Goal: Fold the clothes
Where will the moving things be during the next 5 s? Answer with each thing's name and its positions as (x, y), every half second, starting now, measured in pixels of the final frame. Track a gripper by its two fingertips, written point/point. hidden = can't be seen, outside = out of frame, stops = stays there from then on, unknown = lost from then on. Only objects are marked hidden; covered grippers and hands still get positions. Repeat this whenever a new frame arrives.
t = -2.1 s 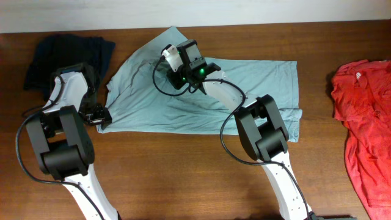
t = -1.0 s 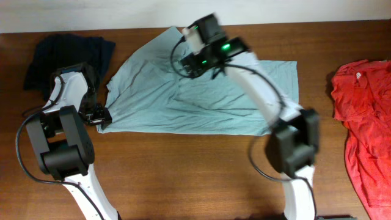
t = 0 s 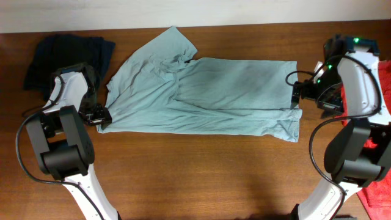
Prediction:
robot's right gripper: (291, 108)/(320, 117) (283, 112)/(310, 122) (285, 105)/(305, 114) (281, 109)/(301, 118) (281, 99)/(296, 107) (285, 73)/(300, 81) (254, 100)/(269, 90) (207, 110)/(217, 89) (197, 117)/(207, 94) (197, 115)/(206, 97) (198, 110)/(204, 100)

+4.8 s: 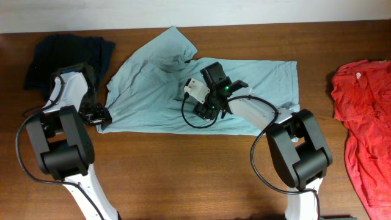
robot's right gripper: (196, 113)/(205, 98) (197, 114)/(205, 99) (198, 112)/(204, 101) (198, 113)/(204, 101) (199, 112)/(204, 103) (201, 105)/(201, 105) (210, 97)/(213, 93) (204, 95)/(210, 87) (225, 102)/(230, 97) (245, 110)/(252, 105) (242, 111)/(248, 106)

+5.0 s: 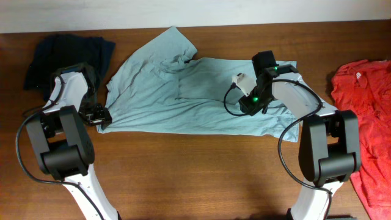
robot's right gripper: (242, 111)/(248, 106) (238, 111)/(243, 107) (238, 113)/(242, 110) (238, 107)/(239, 107) (234, 99)/(239, 94) (232, 98)/(245, 88) (279, 107)/(294, 107) (291, 124)/(291, 124) (292, 120)/(293, 120) (296, 116)/(296, 116) (300, 113)/(300, 113)

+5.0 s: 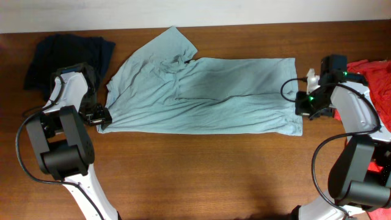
robot's left gripper: (74, 136)/(103, 130) (74, 136)/(103, 130) (74, 136)/(103, 130) (74, 136)/(103, 130) (70, 127)/(98, 120) (67, 126)/(96, 120) (77, 125)/(105, 116) (67, 120)/(97, 111) (88, 80)/(88, 80) (88, 75)/(88, 75) (88, 77)/(88, 77)
robot's right gripper: (300, 113)/(300, 113) (296, 129)/(297, 130) (307, 130)/(310, 131) (306, 101)/(316, 103) (292, 100)/(317, 107) (291, 100)/(317, 107) (291, 103)/(316, 110) (291, 104)/(316, 111) (291, 118)/(291, 118) (287, 126)/(288, 126) (298, 124)/(298, 124)

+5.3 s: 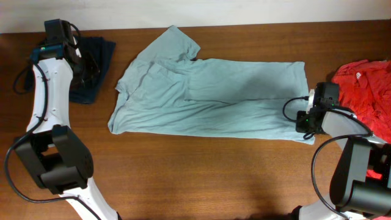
robot's left gripper: (89, 75)/(89, 75) (124, 55)/(125, 55) (131, 32)/(131, 32) (146, 47)/(146, 47) (144, 62)/(144, 62) (140, 70)/(140, 70) (135, 74)/(135, 74) (124, 65)/(124, 65) (126, 106)/(126, 106) (131, 124)/(131, 124) (130, 134)/(130, 134)
robot's right gripper: (308, 127)/(308, 127) (314, 117)/(315, 117) (300, 92)/(303, 93) (294, 91)/(298, 92) (284, 99)/(289, 100) (282, 103)/(288, 104) (282, 103)/(288, 104) (281, 102)/(289, 104) (283, 106)/(293, 108) stops

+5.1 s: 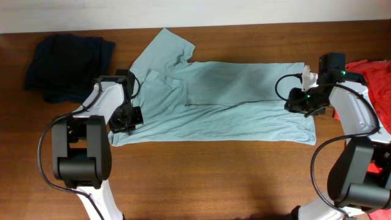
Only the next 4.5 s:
robot's left gripper: (130, 134)/(130, 134) (130, 140)/(130, 140) (118, 84)/(136, 80) (122, 24)/(147, 23) (149, 25)/(168, 29) (153, 39)/(169, 44) (148, 42)/(162, 47) (153, 44)/(161, 47) (155, 47)/(160, 48) (150, 53)/(156, 55)

